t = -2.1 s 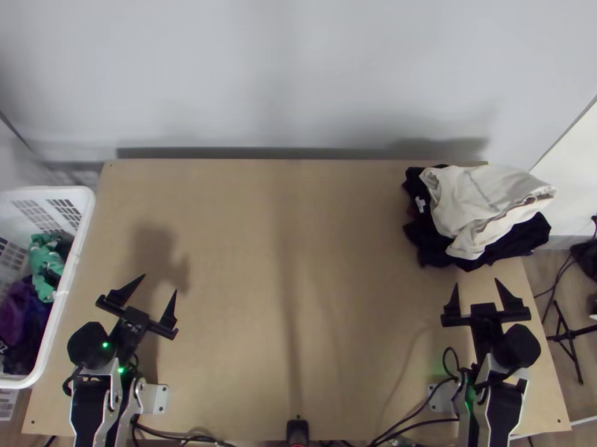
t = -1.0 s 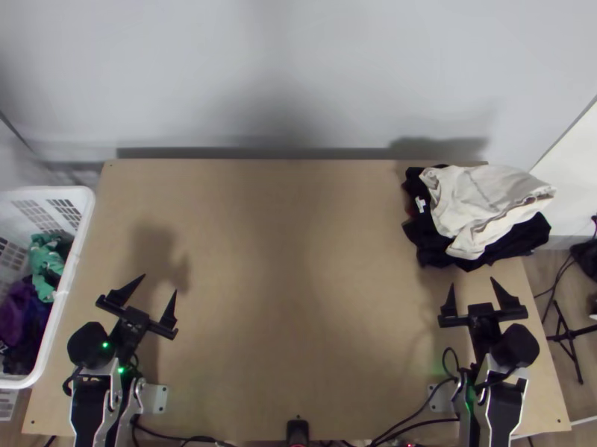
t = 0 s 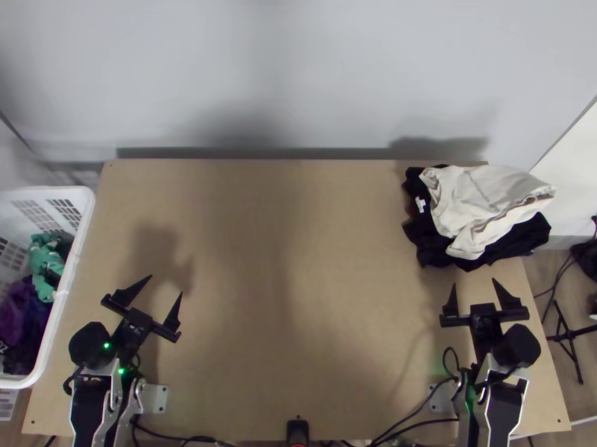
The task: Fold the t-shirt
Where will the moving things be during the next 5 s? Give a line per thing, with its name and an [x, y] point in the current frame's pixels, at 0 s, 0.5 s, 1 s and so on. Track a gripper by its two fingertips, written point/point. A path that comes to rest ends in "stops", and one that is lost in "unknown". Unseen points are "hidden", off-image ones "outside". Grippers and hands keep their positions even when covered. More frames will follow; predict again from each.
green and blue cow-print t-shirt: [47, 264] [47, 264] [47, 264] [47, 264] [47, 264] [47, 264] [47, 264] [46, 264] [44, 251] [67, 219] [133, 236]
robot's left gripper: [157, 279]/[187, 298] [134, 268]/[169, 282] [58, 247]/[102, 250] outside/[34, 263] [1, 277]/[31, 270] [24, 280]/[51, 275] [39, 280]/[51, 278] [49, 280]/[49, 280] [25, 228]/[25, 228] [77, 143]/[77, 143] [245, 203]/[245, 203]
robot's right gripper: [451, 284]/[491, 278] [458, 275]/[501, 268] [485, 233]/[534, 232] [494, 199]/[547, 204] [499, 184]/[553, 188] [503, 177]/[559, 182] [508, 172]/[563, 178] [507, 170]/[562, 175] [507, 166]/[562, 172] [510, 172]/[566, 177] [522, 200]/[579, 208]

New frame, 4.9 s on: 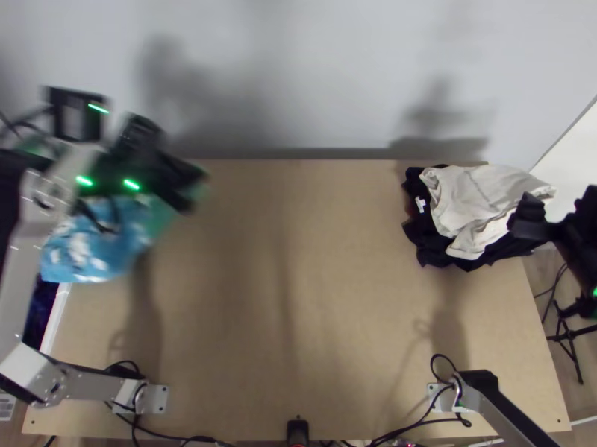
green and blue cow-print t-shirt: [119, 231] [186, 256] [239, 277] [244, 277] [244, 277] [244, 277] [244, 277] [244, 277] [241, 277] [241, 278] [251, 280]
robot's left gripper: [213, 180]/[213, 180] [338, 280]/[339, 283] [365, 293]/[374, 337] [329, 285]/[337, 324] [275, 254]/[291, 285] [161, 227]/[186, 246] [120, 243]/[145, 259] [131, 255]/[145, 264] [138, 257]/[138, 257] [91, 192]/[91, 192] [143, 108]/[143, 108]
robot's right gripper: [518, 193]/[575, 200] [547, 231]/outside [549, 244]/outside [541, 238]/[595, 255] [520, 238]/[573, 251] [428, 254]/[468, 246] [366, 272]/[397, 255] [363, 268]/[395, 251] [368, 261]/[401, 246] [381, 245]/[414, 233] [420, 229]/[457, 228]

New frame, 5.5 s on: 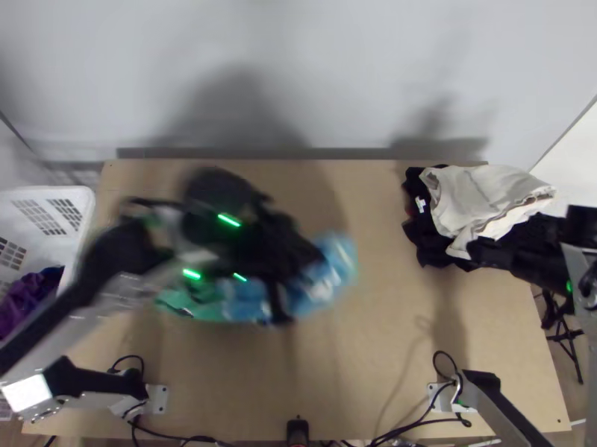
green and blue cow-print t-shirt: [261, 282] [285, 313] [289, 319] [289, 319] [289, 319] [289, 319] [289, 319] [289, 319] [289, 319] [291, 316] [293, 312]
robot's left gripper: [330, 256]/[330, 256] [357, 307]/[360, 354] [247, 252]/[258, 289] [185, 270]/[197, 300] [171, 264]/[186, 291] [165, 260]/[182, 287] [164, 260]/[181, 287] [162, 264]/[179, 291] [159, 270]/[174, 298] [175, 273]/[186, 303] [174, 268]/[184, 298]
robot's right gripper: [462, 244]/[500, 252] [482, 249]/[522, 262] [418, 284]/[451, 282] [345, 325]/[369, 312] [307, 336]/[329, 319] [307, 324]/[328, 305] [309, 323]/[327, 305] [311, 317]/[321, 307] [315, 311]/[315, 310] [318, 294]/[319, 294] [342, 273]/[342, 272]

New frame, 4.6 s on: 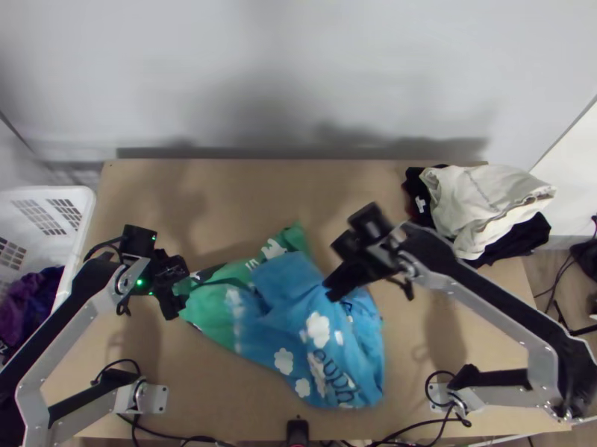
green and blue cow-print t-shirt: [292, 316] [293, 312] [292, 312] [293, 310] [295, 307] [296, 305] [288, 282] [268, 231] [244, 251] [269, 325] [264, 315]
robot's left gripper: [176, 271]/[187, 301] [174, 270]/[183, 300] [156, 282]/[164, 314] [169, 289]/[175, 318] [176, 299]/[178, 310] [177, 296]/[177, 296] [135, 236]/[135, 236] [74, 174]/[74, 174] [42, 168]/[42, 168] [32, 295]/[32, 295] [108, 208]/[108, 208]
robot's right gripper: [322, 285]/[323, 285] [344, 272]/[344, 272] [348, 268]/[349, 268] [348, 263]/[349, 262] [349, 259]/[350, 258] [352, 256]/[352, 255] [364, 223]/[364, 223] [415, 170]/[415, 169] [458, 179]/[458, 178] [559, 233]/[558, 233] [392, 189]/[392, 189]

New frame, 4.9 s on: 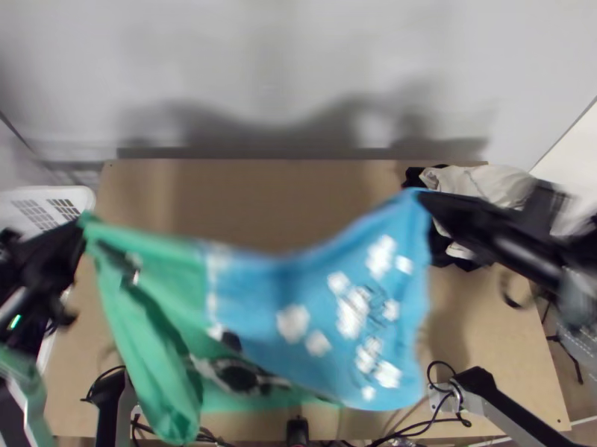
green and blue cow-print t-shirt: [261, 319] [273, 298] [278, 280] [282, 266] [284, 268] [283, 275] [283, 281] [283, 286] stops
robot's left gripper: [94, 213]/[94, 213] [178, 214]/[178, 214] [195, 173]/[195, 173] [197, 172]/[197, 172] [205, 183]/[205, 183] [200, 203]/[200, 203] [202, 236]/[202, 236] [201, 256]/[201, 256] [204, 266]/[204, 266] [190, 253]/[207, 274] [180, 262]/[196, 292]
robot's right gripper: [413, 190]/[413, 190] [361, 189]/[361, 189] [367, 150]/[367, 150] [369, 154]/[370, 154] [373, 165]/[374, 165] [372, 189]/[372, 188] [371, 231]/[371, 230] [378, 247]/[379, 247] [372, 264]/[372, 264] [362, 278]/[385, 270] [376, 289]/[403, 274]

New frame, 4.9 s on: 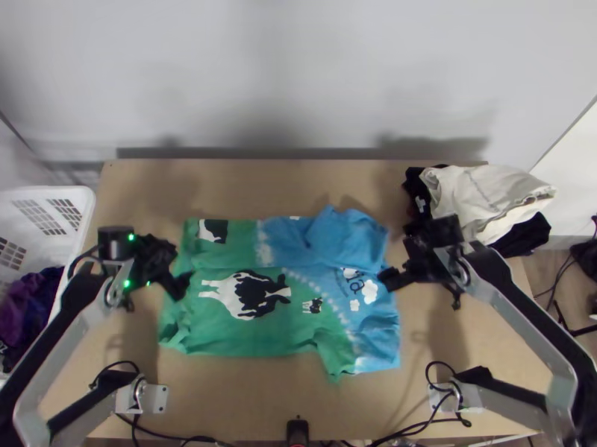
green and blue cow-print t-shirt: [283, 288] [283, 288] [283, 288] [283, 288] [283, 288] [283, 288] [283, 288] [283, 287] [282, 280] [281, 267] [280, 264]
robot's left gripper: [177, 249]/[196, 275] [183, 303]/[185, 340] [186, 321]/[176, 355] [190, 322]/[179, 355] [189, 323]/[179, 351] [188, 323]/[179, 344] [184, 332]/[183, 335] [184, 321]/[184, 321] [167, 294]/[167, 294] [166, 276]/[166, 276] [176, 255]/[176, 255]
robot's right gripper: [375, 279]/[402, 267] [383, 328]/[408, 306] [382, 361]/[397, 327] [379, 360]/[391, 329] [379, 352]/[389, 327] [379, 345]/[387, 325] [382, 336]/[384, 331] [382, 330]/[382, 330] [388, 315]/[388, 315] [394, 279]/[394, 279] [386, 254]/[386, 253]

